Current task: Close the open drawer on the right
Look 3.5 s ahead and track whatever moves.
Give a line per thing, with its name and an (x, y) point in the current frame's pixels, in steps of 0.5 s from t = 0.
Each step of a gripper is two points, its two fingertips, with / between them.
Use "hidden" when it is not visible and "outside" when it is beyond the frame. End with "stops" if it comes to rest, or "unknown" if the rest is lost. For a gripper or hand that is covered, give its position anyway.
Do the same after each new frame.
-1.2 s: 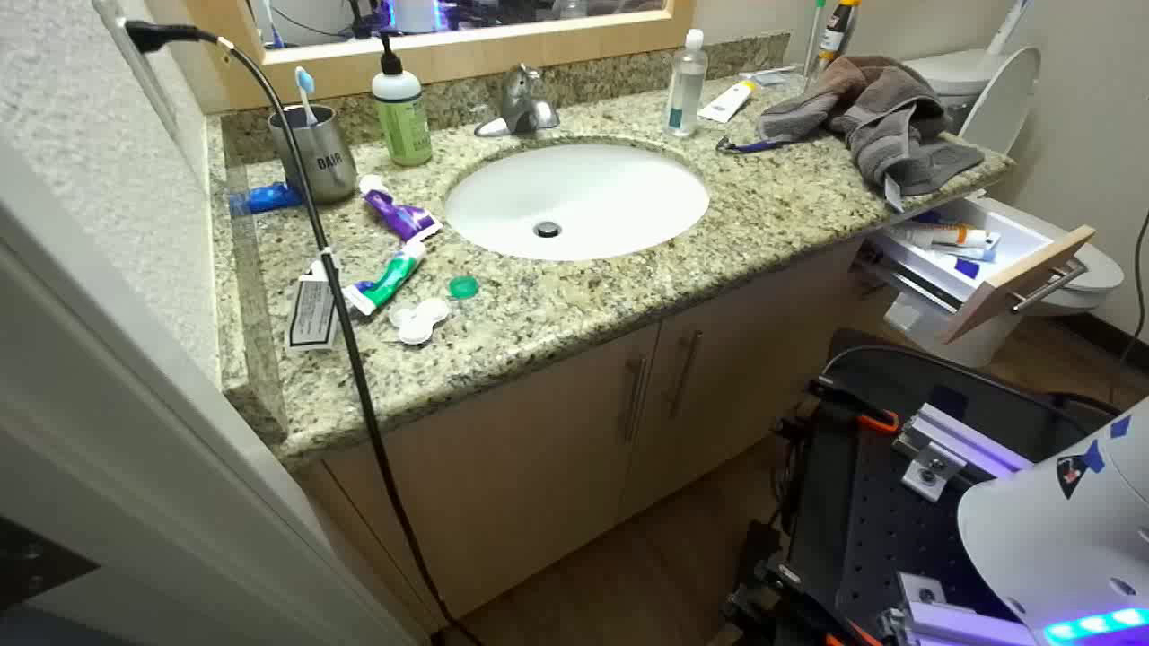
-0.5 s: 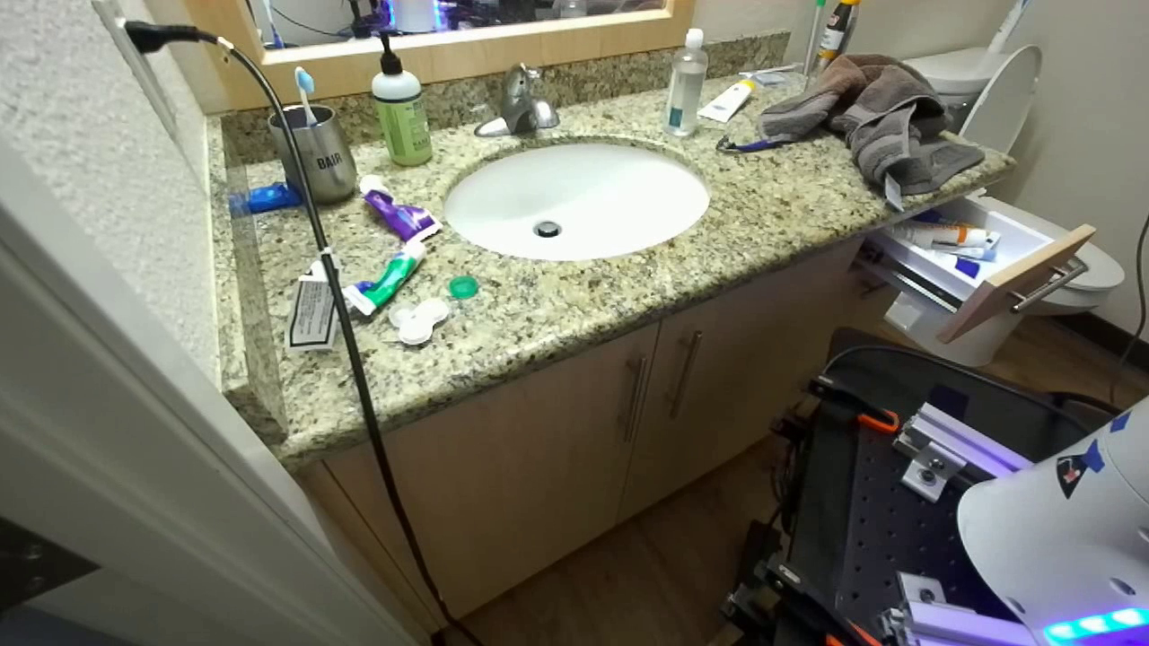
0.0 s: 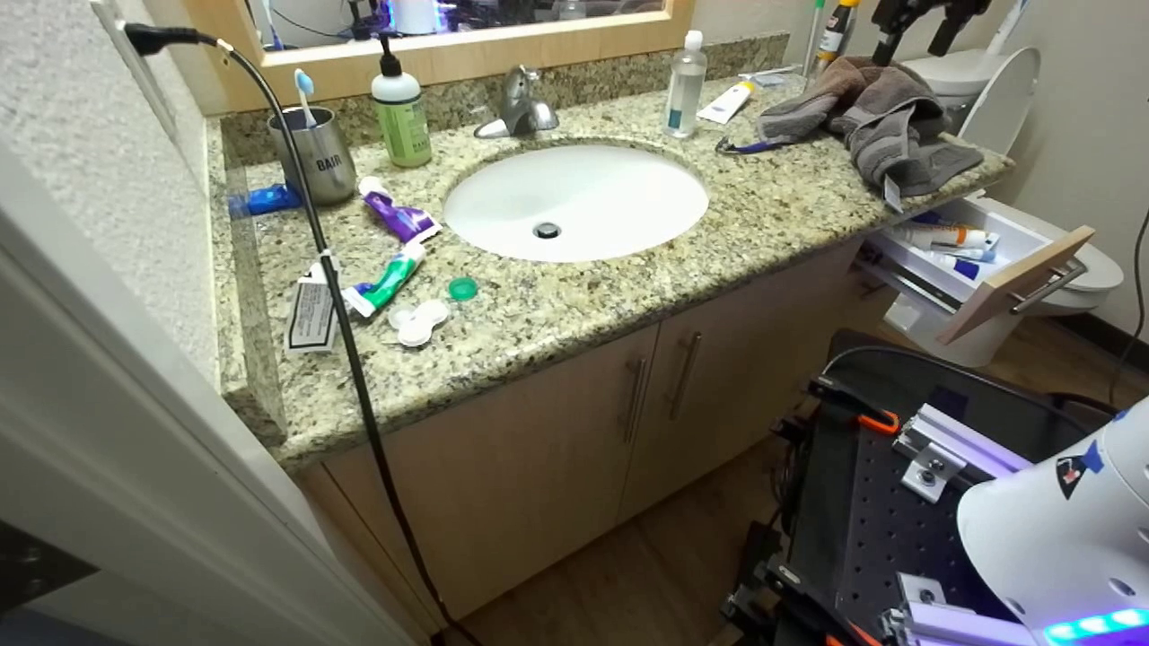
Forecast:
gripper: (934, 51)/(883, 62) (930, 50)/(879, 63) (1029, 99)/(979, 124) (1072, 146)/(1035, 181) (1062, 158)/(1033, 196) (1085, 159)/(1070, 197) (1143, 175)/outside (1102, 233)/(1120, 271)

